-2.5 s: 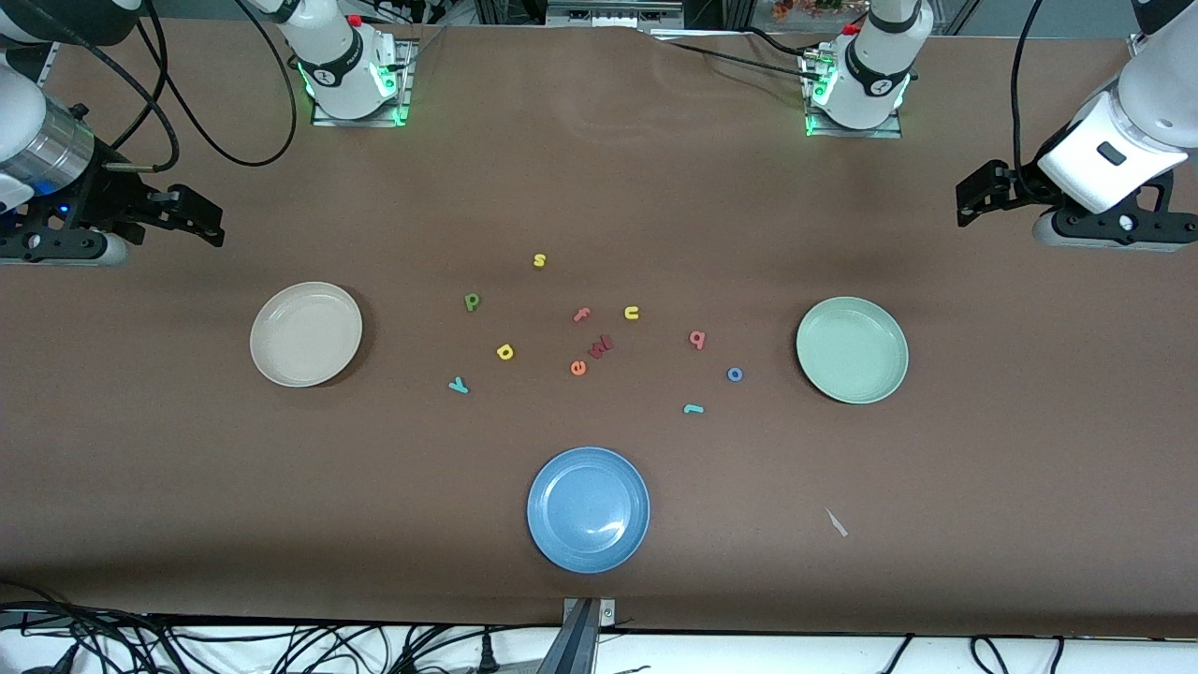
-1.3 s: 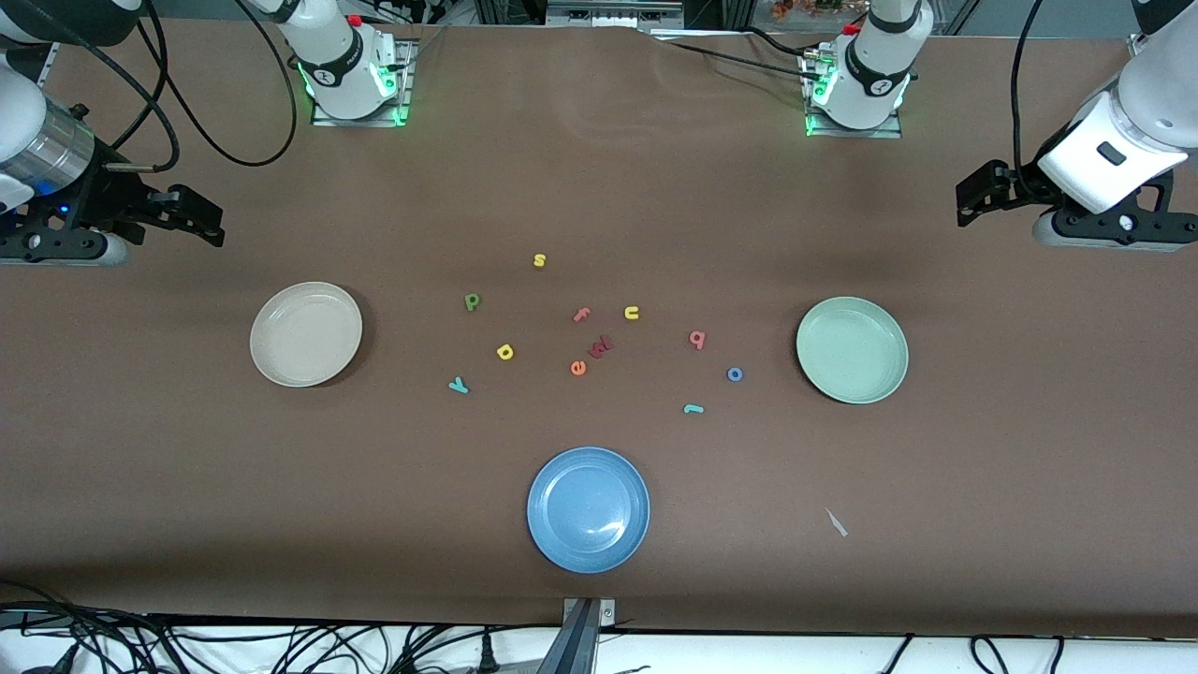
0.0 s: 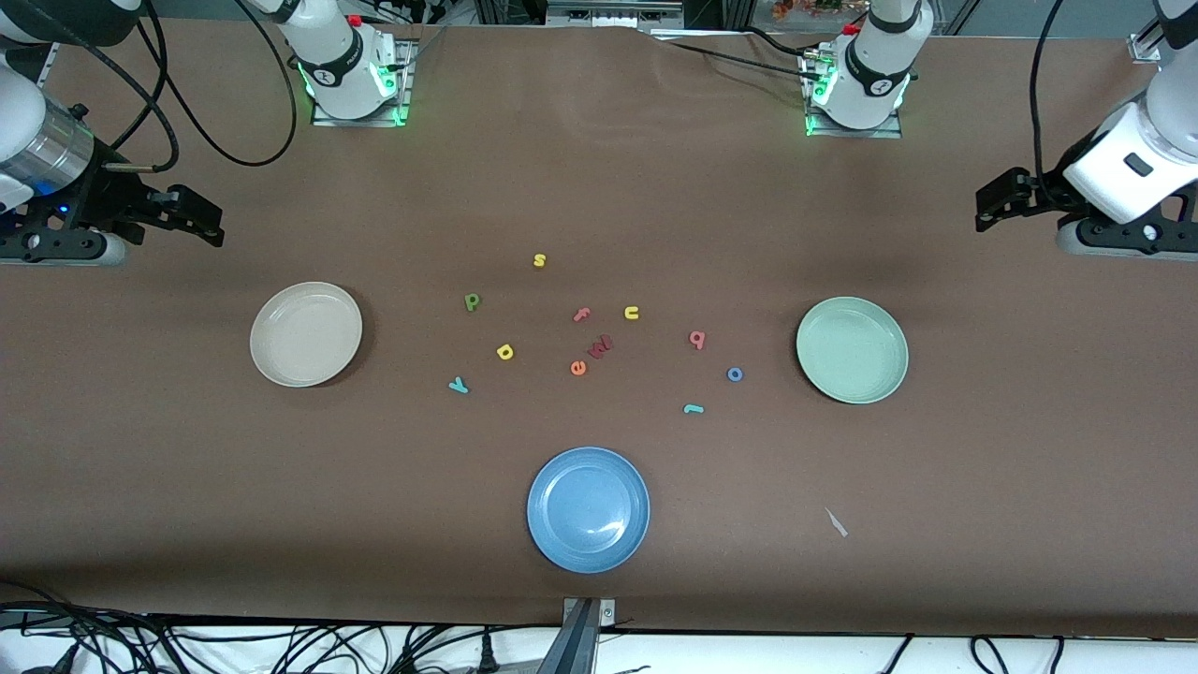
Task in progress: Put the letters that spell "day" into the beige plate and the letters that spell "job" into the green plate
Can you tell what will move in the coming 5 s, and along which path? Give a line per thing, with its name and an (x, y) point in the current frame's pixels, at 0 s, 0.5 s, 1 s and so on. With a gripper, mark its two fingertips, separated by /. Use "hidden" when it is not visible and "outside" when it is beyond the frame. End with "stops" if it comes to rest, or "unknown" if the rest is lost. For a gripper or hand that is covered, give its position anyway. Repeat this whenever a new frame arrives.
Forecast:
robot's left gripper: (980, 224)/(1055, 229) (990, 233)/(1065, 241) (1009, 231)/(1087, 241) (1023, 229)/(1099, 239) (1028, 226)/(1104, 237) (1029, 226)/(1106, 237) (1029, 226)/(1107, 236) (1028, 226)/(1105, 237) (1020, 220)/(1096, 232) (965, 221)/(1039, 239) (861, 252)/(923, 278)
robot's right gripper: (146, 239)/(218, 241) (146, 239)/(218, 241) (146, 239)/(218, 241) (145, 239)/(218, 241) (145, 239)/(218, 241) (145, 239)/(217, 241) (145, 239)/(218, 241) (161, 249)/(231, 251) (206, 252)/(275, 250) (305, 263)/(368, 265) (357, 283)/(413, 285)

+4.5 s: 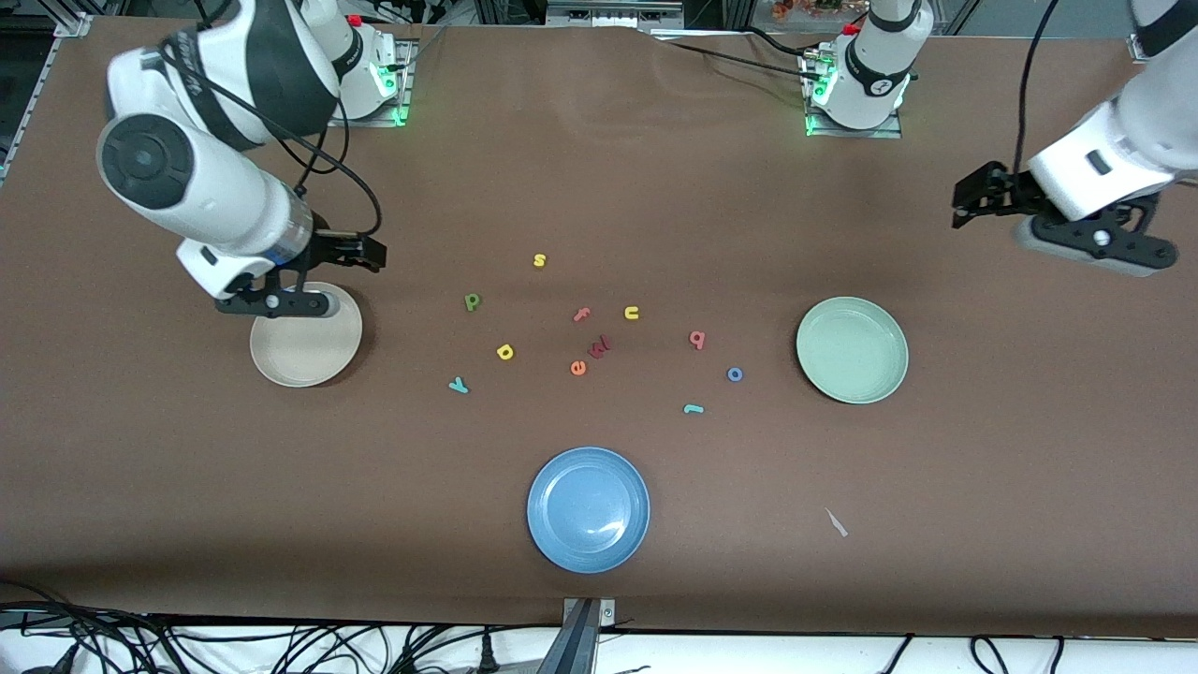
robot's left gripper: (959, 221)/(1033, 240) (853, 255)/(914, 282) (759, 331)/(811, 358) (703, 356)/(748, 384) (703, 378)/(735, 416) (691, 383)/(708, 423) (679, 391)/(687, 420) (688, 400)/(693, 421) (690, 412)/(692, 417) (741, 388)/(744, 393) (828, 359)/(831, 364)
robot's right gripper: (309, 264)/(372, 266) (360, 284)/(415, 286) (395, 286)/(445, 286) (437, 290)/(484, 285) (440, 301)/(486, 292) (446, 304)/(485, 295) (452, 306)/(484, 299) (462, 308)/(476, 304) (460, 310)/(474, 307) (383, 325)/(398, 323) (320, 323)/(336, 321)

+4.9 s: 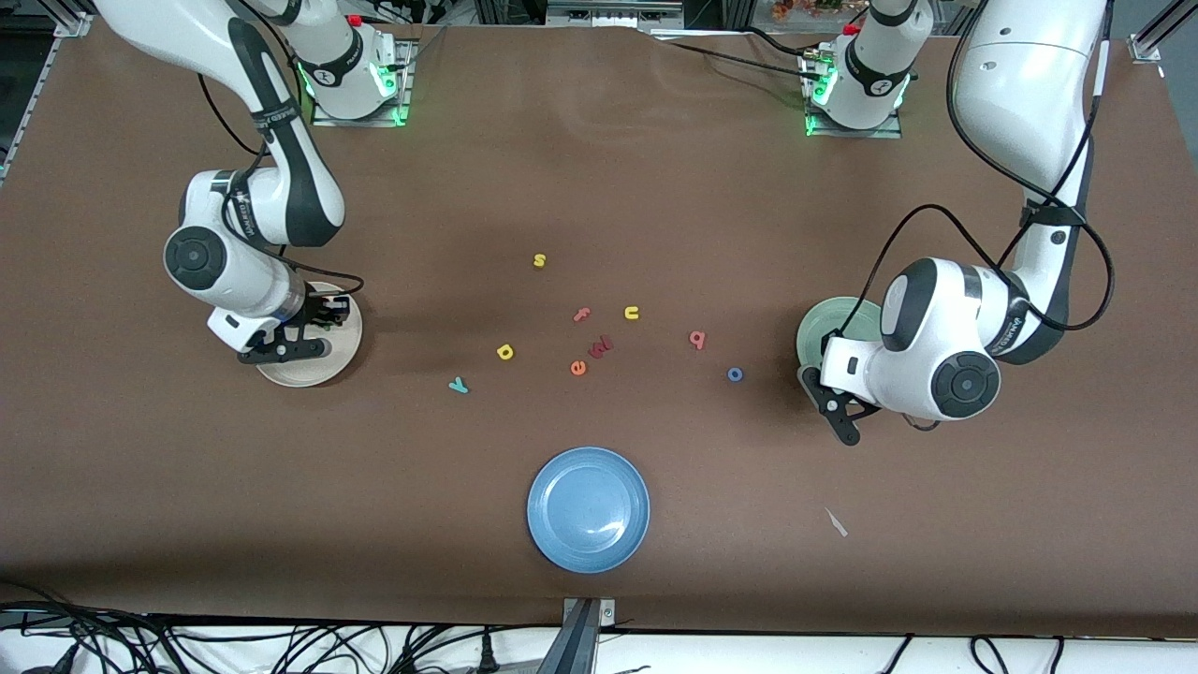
robot's left gripper: (825, 365)/(829, 370) (834, 339)/(838, 343) (831, 336)/(838, 344) (823, 323)/(858, 354) (750, 324)/(800, 343) (716, 365)/(766, 373) (716, 366)/(763, 373) (713, 369)/(752, 375) (724, 375)/(737, 377) (776, 370)/(791, 373) (853, 356)/(867, 357)
robot's right gripper: (323, 323)/(337, 322) (310, 323)/(348, 321) (373, 324)/(419, 340) (405, 352)/(454, 346) (417, 374)/(462, 352) (429, 399)/(470, 370) (440, 402)/(467, 379) (449, 395)/(459, 387) (412, 377)/(424, 370) (334, 355)/(347, 352) (302, 340)/(329, 336)

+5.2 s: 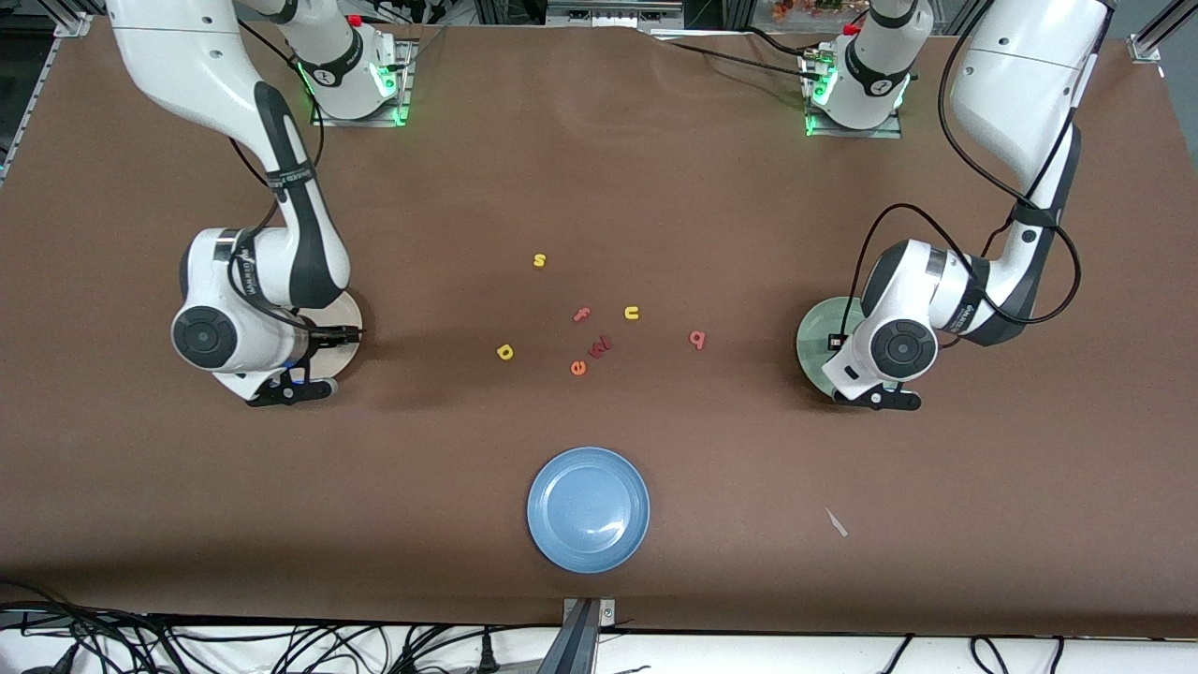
yellow letter a: (505, 352) (505, 352) (505, 352) hidden hidden hidden hidden hidden hidden hidden (339, 352)
robot's left gripper: (856, 342)/(870, 343) (862, 327)/(885, 329) (806, 324)/(857, 330) (727, 327)/(777, 336) (678, 332)/(725, 340) (683, 334)/(716, 342) (692, 336)/(704, 340) (737, 338)/(750, 341) (814, 338)/(828, 342) (813, 337)/(827, 342) (809, 338)/(839, 348)
robot's right gripper: (303, 343)/(348, 338) (394, 334)/(440, 353) (462, 341)/(498, 371) (489, 341)/(522, 372) (494, 343)/(520, 368) (503, 352)/(514, 362) (503, 352)/(513, 361) (452, 351)/(466, 357) (354, 340)/(369, 342) (304, 331)/(331, 335) (300, 329)/(354, 334)

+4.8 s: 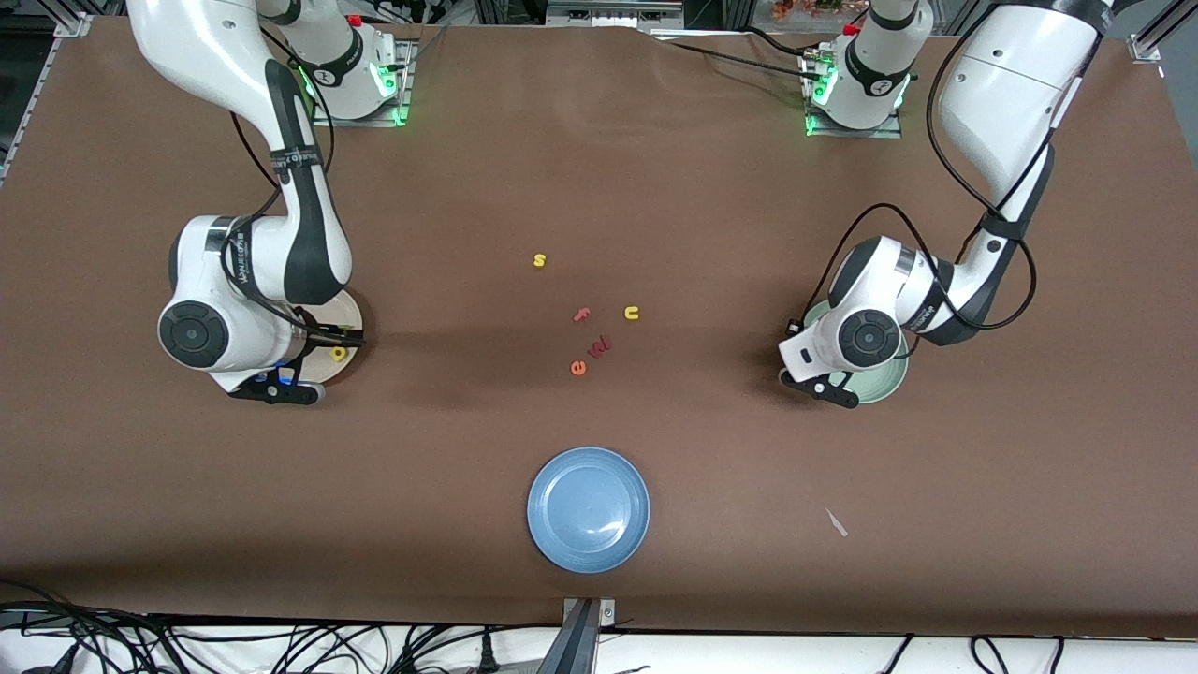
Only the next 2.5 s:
robot's left gripper: (807, 337)/(826, 343) (830, 345)/(884, 359) (905, 358)/(972, 366) (952, 332)/(1023, 337) (991, 305)/(1070, 306) (994, 256)/(1074, 255)
robot's right gripper: (298, 330)/(351, 336) (309, 323)/(365, 325) (259, 307)/(317, 307) (177, 234)/(242, 235) (136, 211)/(208, 213) (126, 230)/(198, 233)

